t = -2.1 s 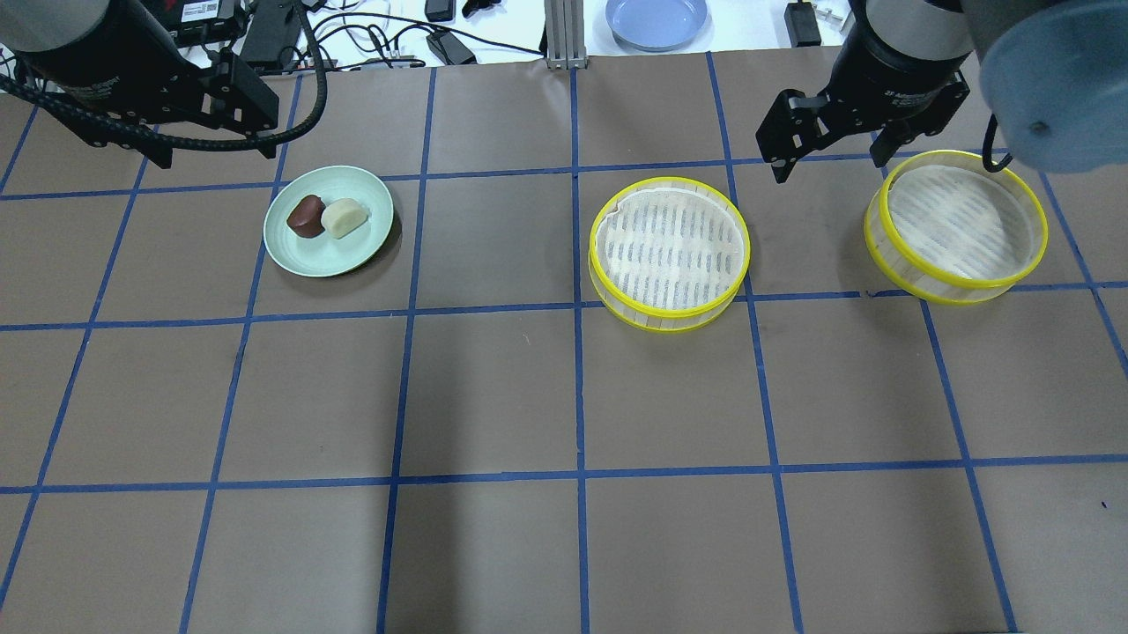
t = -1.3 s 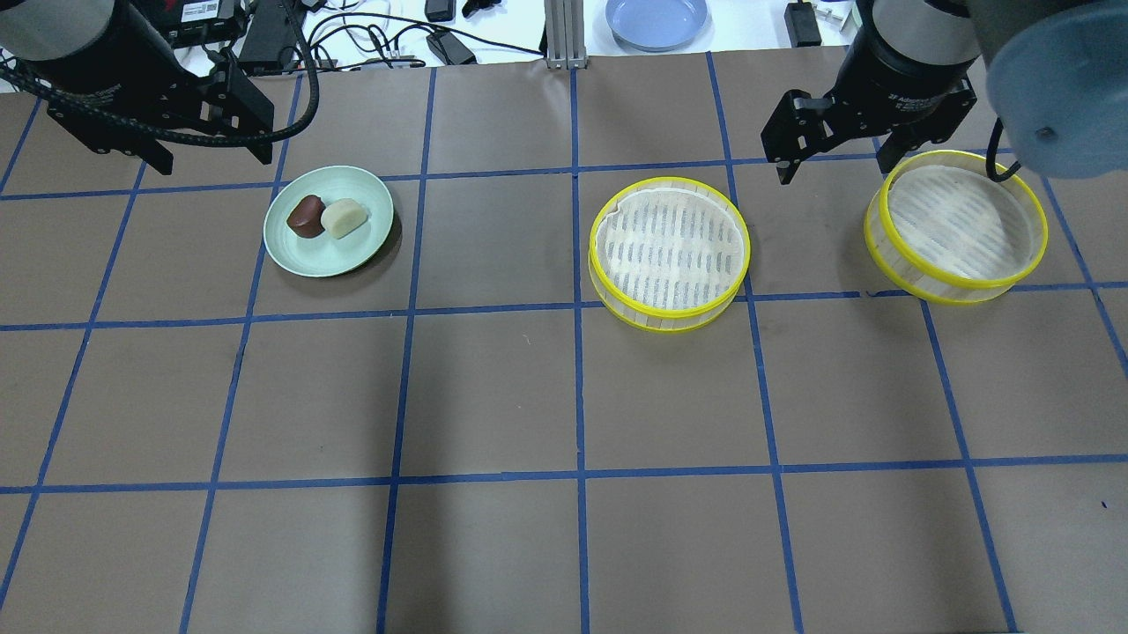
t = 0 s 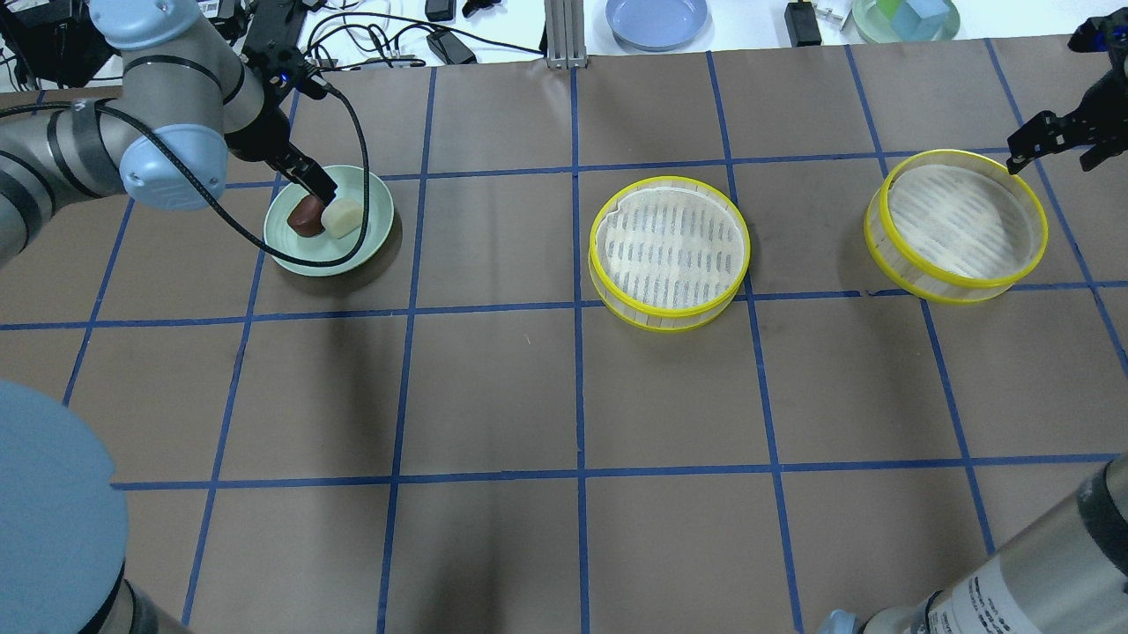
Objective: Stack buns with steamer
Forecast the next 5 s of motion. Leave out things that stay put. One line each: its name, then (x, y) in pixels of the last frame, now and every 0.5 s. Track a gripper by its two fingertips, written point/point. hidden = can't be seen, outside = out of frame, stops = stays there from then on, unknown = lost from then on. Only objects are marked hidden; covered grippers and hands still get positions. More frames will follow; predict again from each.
white bun: (346, 218) (346, 218) (346, 218) (347, 212) (361, 177) (458, 157) (577, 176) (616, 208) (620, 235) (647, 248) (638, 247)
yellow-rimmed steamer basket: (955, 227) (955, 227) (955, 227) (954, 227) (960, 222) (972, 198) (955, 183) (938, 186) (929, 188) (908, 182) (824, 173)
robot's left gripper: (281, 167)/(328, 200) (308, 188)/(344, 223) (325, 197)/(356, 226) (340, 212)/(349, 221) (359, 171)/(364, 174) (456, 148)/(460, 148) (572, 170)/(576, 168) (619, 202)/(624, 200) (605, 235)/(643, 212) (598, 232)/(649, 194) (500, 204)/(560, 186)
robot's right gripper: (1013, 167)/(1082, 165) (990, 204)/(1049, 203) (1011, 217)/(1044, 215) (1019, 221)/(1029, 220) (1031, 212)/(1037, 211) (1051, 186)/(1057, 185) (1033, 169)/(1039, 168) (1014, 175)/(1021, 174) (1009, 176)/(1016, 176) (1004, 175)/(1011, 175) (909, 174)/(916, 175)

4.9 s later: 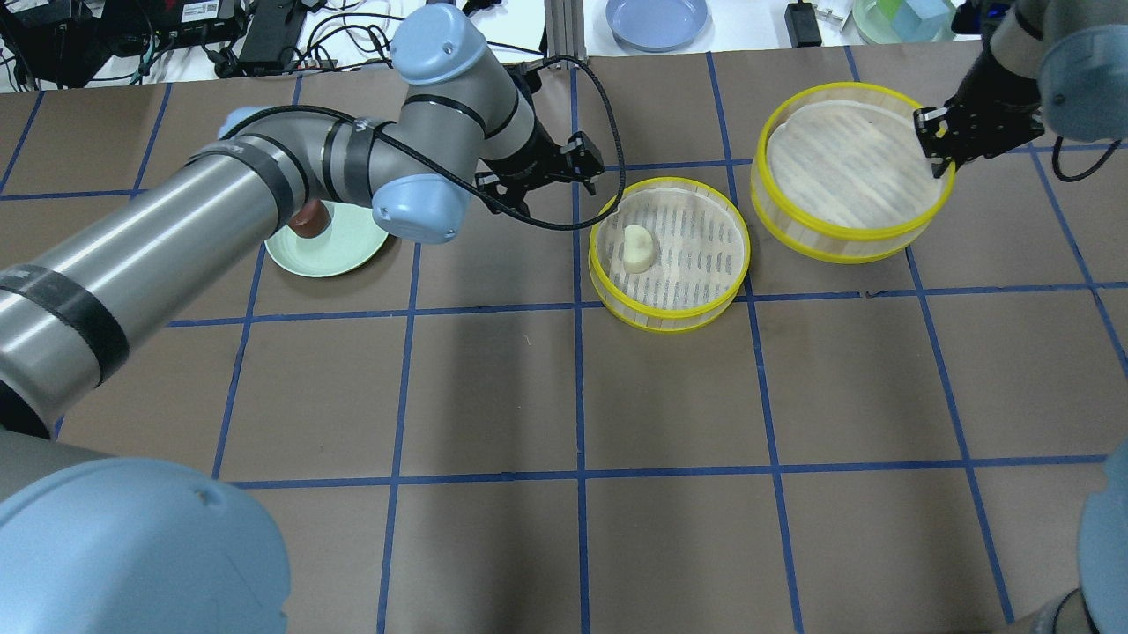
brown bun: (307, 217) (307, 217) (307, 217) (307, 217) (306, 218) (303, 221) (305, 223) (310, 208) (371, 167) (505, 156) (611, 189)
yellow-rimmed steamer basket: (853, 173) (728, 185) (671, 209) (668, 222) (671, 227) stops
robot's left gripper: (529, 213)/(588, 190) (370, 171)/(431, 167) (286, 187)/(342, 201) (266, 197)/(312, 225) (293, 209)/(331, 233) (293, 217)/(325, 239) (297, 218)/(320, 234) (310, 207)/(318, 209) (364, 162)/(370, 161) (505, 155)/(510, 152) (612, 191)/(619, 185)
robot's right gripper: (934, 171)/(941, 172) (793, 187)/(800, 188) (749, 215)/(756, 215) (747, 217)/(754, 217) (747, 221)/(753, 221) (752, 225)/(758, 225) (752, 231)/(758, 231) (736, 215)/(780, 215) (744, 166)/(826, 167) (780, 177)/(877, 176) (807, 210)/(910, 205)

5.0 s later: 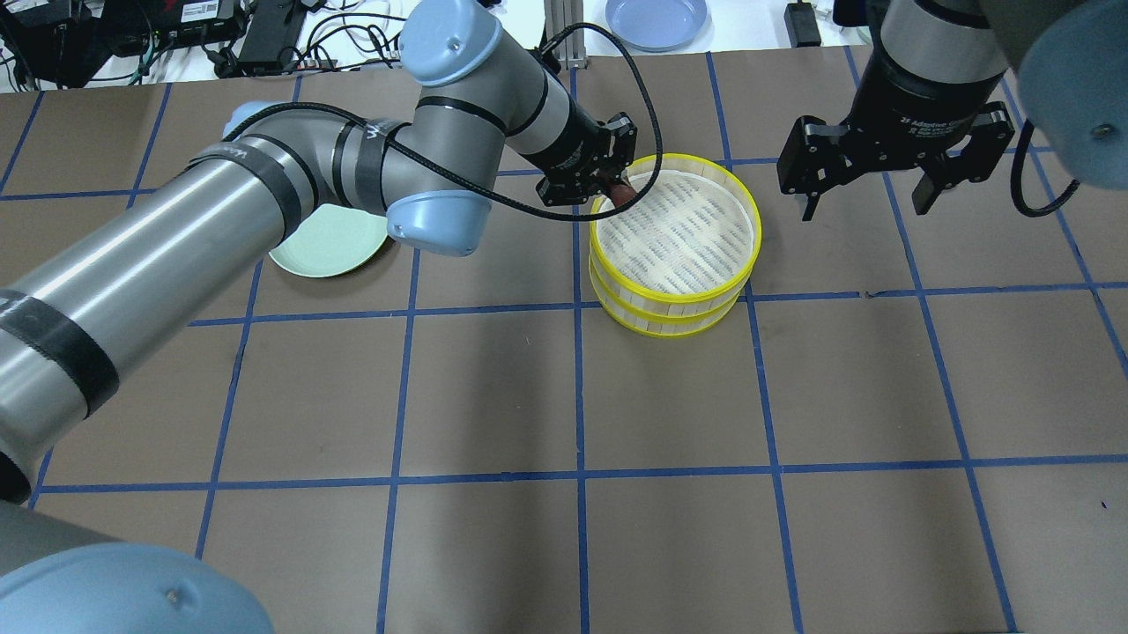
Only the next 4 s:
brown bun: (620, 192) (654, 197) (700, 204) stops
robot's left gripper: (615, 194)/(624, 186) (620, 219)/(659, 184) (600, 215)/(655, 170) (468, 178)/(534, 157) (298, 148)/(376, 149) (223, 149)/(311, 148) (216, 153)/(305, 153) (222, 165)/(310, 163) (221, 165)/(309, 163)
robot's right gripper: (807, 211)/(910, 207) (805, 189)/(909, 186) (794, 172)/(895, 171) stops

